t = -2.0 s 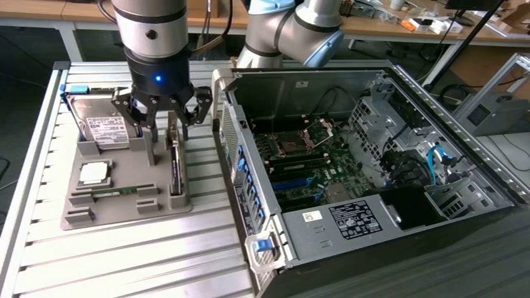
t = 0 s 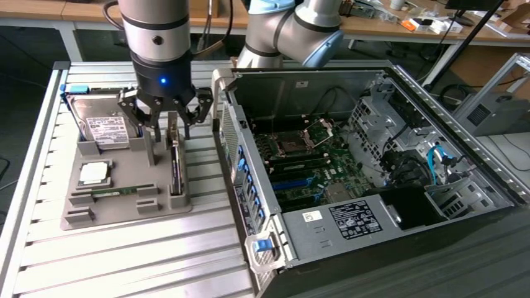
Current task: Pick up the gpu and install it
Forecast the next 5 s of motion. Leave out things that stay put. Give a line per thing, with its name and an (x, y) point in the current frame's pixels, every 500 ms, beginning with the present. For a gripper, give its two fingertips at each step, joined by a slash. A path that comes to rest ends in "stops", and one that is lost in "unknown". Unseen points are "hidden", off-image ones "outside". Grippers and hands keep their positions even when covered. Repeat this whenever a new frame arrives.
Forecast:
gripper: (185, 135)/(159, 136) (185, 136)/(159, 138) (185, 138)/(160, 140) (185, 142)/(160, 144) (185, 144)/(161, 147) (186, 148)/(161, 150) (186, 150)/(161, 153) (185, 151)/(161, 154) (185, 152)/(161, 154) (185, 152)/(162, 154) (178, 153)/(169, 154)

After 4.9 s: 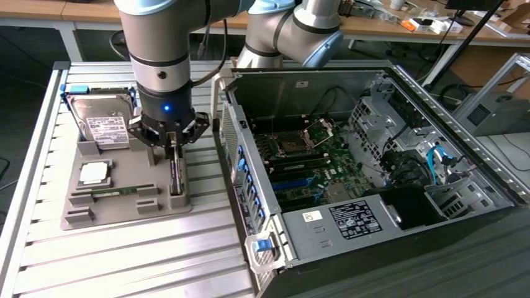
gripper: (178, 153)/(169, 154) (178, 153)/(169, 154) (178, 153)/(169, 154) (178, 153)/(169, 154) (178, 153)/(169, 154) (178, 151)/(169, 152) (178, 149)/(169, 150) (178, 147)/(168, 148) (178, 145)/(168, 146) stops

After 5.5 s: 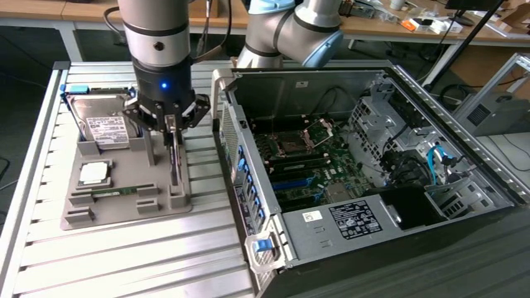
graphics card with metal bracket: (175, 151) (174, 149) (174, 147) (174, 146) (174, 143) (173, 141) (173, 139) (173, 137) stops
gripper: (177, 139)/(167, 140) (177, 138)/(167, 138) (177, 136)/(167, 137) (177, 134)/(167, 135) (177, 132)/(167, 132) (176, 129)/(166, 130) (176, 127)/(166, 127) (176, 125)/(166, 126) (176, 123)/(166, 124) stops

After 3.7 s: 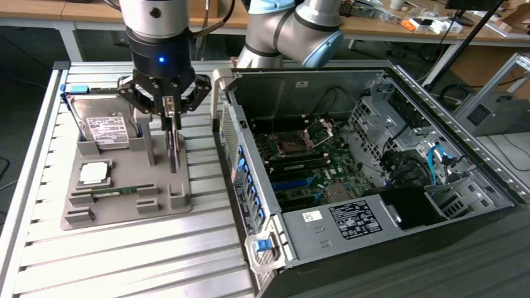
graphics card with metal bracket: (173, 137) (173, 135) (173, 134) (172, 132) (172, 131) (172, 129) (172, 126) (171, 123) (171, 120) (171, 117) (171, 115)
gripper: (176, 124)/(166, 125) (176, 122)/(166, 123) (176, 121)/(165, 121) (176, 119)/(165, 120) (176, 118)/(165, 119) (176, 116)/(165, 116) (175, 113)/(165, 113) (175, 110)/(164, 110) (175, 107)/(164, 107) (175, 104)/(164, 105) (175, 101)/(163, 102)

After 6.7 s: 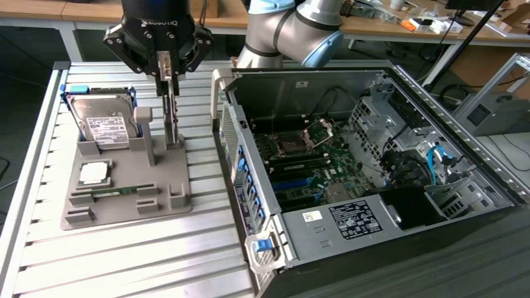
graphics card with metal bracket: (170, 108) (170, 108) (170, 107) (171, 107) (178, 106) (184, 104) (185, 102) (187, 100) (188, 98) (194, 96) (202, 96)
gripper: (174, 91)/(162, 91) (174, 90)/(162, 90) (174, 90)/(162, 90) (175, 90)/(163, 90) (181, 90)/(169, 90) (189, 90)/(178, 90) (190, 89)/(179, 89) (190, 87)/(179, 87) (191, 84)/(179, 84) (197, 81)/(185, 82) (205, 81)/(194, 81)

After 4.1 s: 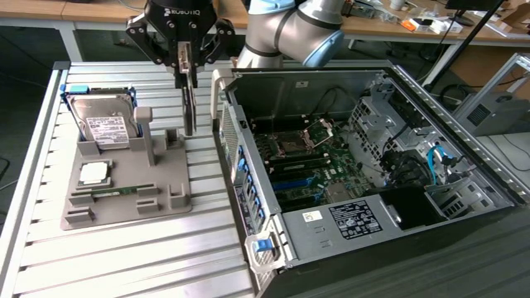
graphics card with metal bracket: (188, 98) (195, 96) (204, 96) (212, 95) (217, 94) (225, 94) (234, 94) (244, 94) (254, 93) (263, 93) (269, 93)
gripper: (192, 83)/(180, 83) (198, 81)/(187, 81) (207, 81)/(195, 81) (213, 80)/(202, 80) (219, 79)/(208, 79) (227, 78)/(216, 78) (235, 78)/(224, 77) (244, 78)/(233, 77) (253, 77)/(242, 77) (263, 77)/(253, 76) (270, 77)/(260, 76)

